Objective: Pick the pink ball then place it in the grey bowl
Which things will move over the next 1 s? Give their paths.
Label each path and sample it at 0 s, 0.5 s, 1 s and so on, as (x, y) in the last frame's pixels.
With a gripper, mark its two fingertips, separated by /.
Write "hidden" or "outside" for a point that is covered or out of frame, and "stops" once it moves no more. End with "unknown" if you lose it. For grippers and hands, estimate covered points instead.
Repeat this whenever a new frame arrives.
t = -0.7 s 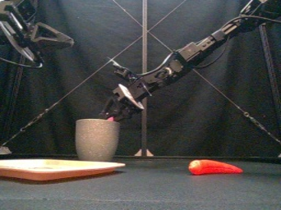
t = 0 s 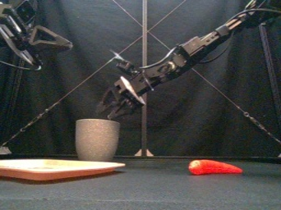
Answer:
left gripper: (72, 44)/(71, 47) (71, 48)/(70, 51) (70, 51)/(69, 54)
right gripper: (97, 114)/(109, 118) (140, 79)/(145, 90) (177, 58)/(175, 73)

